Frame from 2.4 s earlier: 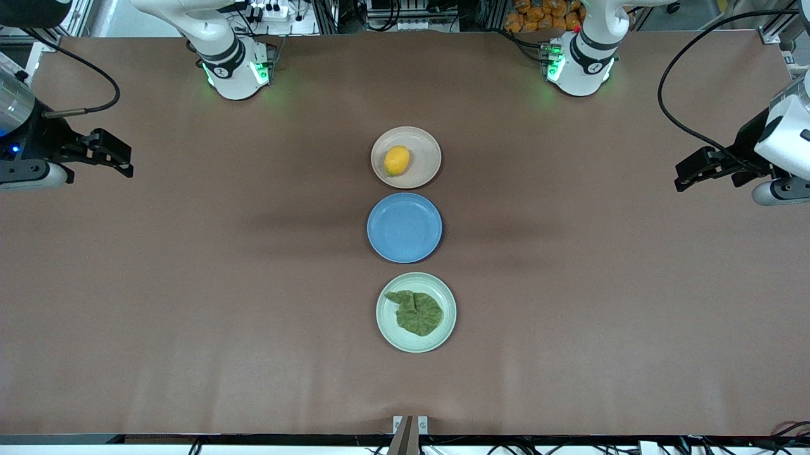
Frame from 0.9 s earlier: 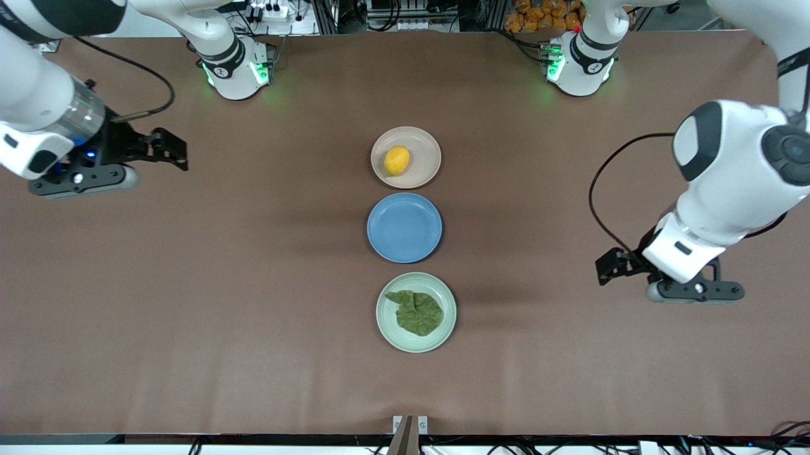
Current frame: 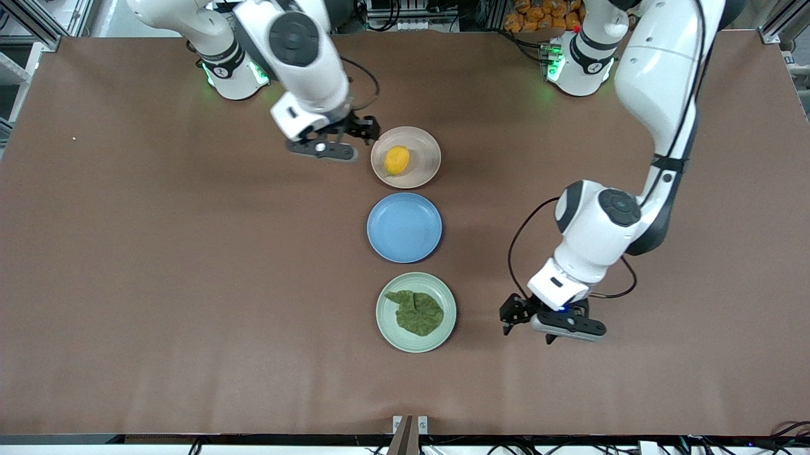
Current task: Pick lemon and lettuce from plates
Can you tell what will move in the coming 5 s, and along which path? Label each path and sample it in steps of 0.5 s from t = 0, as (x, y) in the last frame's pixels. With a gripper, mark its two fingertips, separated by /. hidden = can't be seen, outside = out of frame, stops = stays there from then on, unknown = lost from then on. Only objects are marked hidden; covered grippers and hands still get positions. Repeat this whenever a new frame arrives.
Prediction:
yellow lemon: (397, 161) (397, 161) (397, 161) (397, 161) (397, 161) (397, 161) (397, 161) (394, 159) (341, 186) (287, 207) (233, 226)
green lettuce leaf: (416, 312) (416, 312) (416, 312) (416, 312) (416, 312) (416, 312) (416, 312) (416, 312) (414, 311) (429, 313) (447, 316)
robot's left gripper: (507, 333)/(546, 341) (460, 328)/(497, 340) (433, 322)/(469, 337) (414, 313)/(449, 330) (405, 303)/(437, 319) (400, 295)/(430, 312) (392, 286)/(421, 304) (394, 287)/(423, 304) (399, 292)/(418, 303) (411, 300)/(411, 301) (440, 302)/(441, 302)
robot's right gripper: (327, 135)/(367, 140) (372, 147)/(407, 153) (378, 151)/(410, 157) (378, 159)/(409, 164) (379, 158)/(410, 163) (382, 161)/(409, 165) (387, 162)/(408, 166) (384, 161)/(406, 164) (334, 177)/(358, 178) (249, 224)/(273, 221) (216, 234)/(240, 232)

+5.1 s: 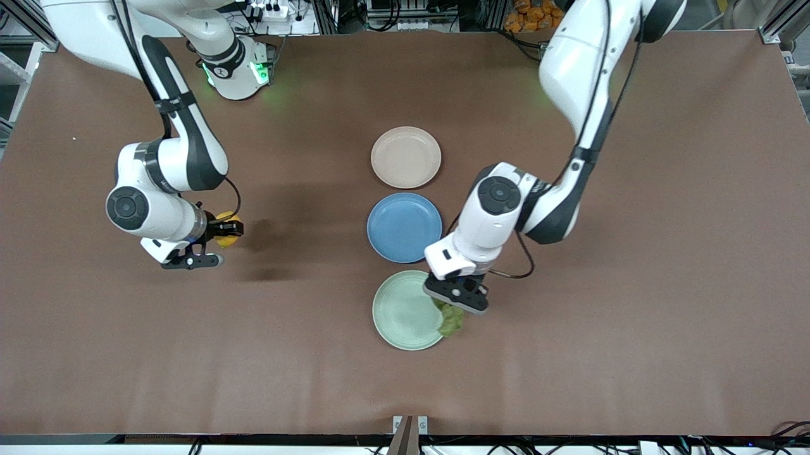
green lettuce leaf: (449, 316) hidden hidden hidden hidden hidden hidden (575, 245) stops
robot's left gripper: (447, 301)/(448, 302) (525, 298)/(526, 298) (579, 266)/(581, 266) (597, 247)/(598, 247) (590, 238)/(591, 238) (581, 235)/(598, 235) (602, 237)/(645, 237) (656, 233)/(706, 229) (689, 206)/(743, 200) (685, 194)/(738, 190) (681, 188)/(735, 184)
robot's right gripper: (214, 235)/(238, 233) (198, 234)/(221, 233) (192, 232)/(224, 230) (153, 232)/(192, 229) (97, 219)/(143, 217) (47, 199)/(101, 198) (26, 188)/(83, 188) (22, 191)/(78, 192) (46, 180)/(102, 178) (33, 169)/(89, 168) (33, 168)/(88, 169)

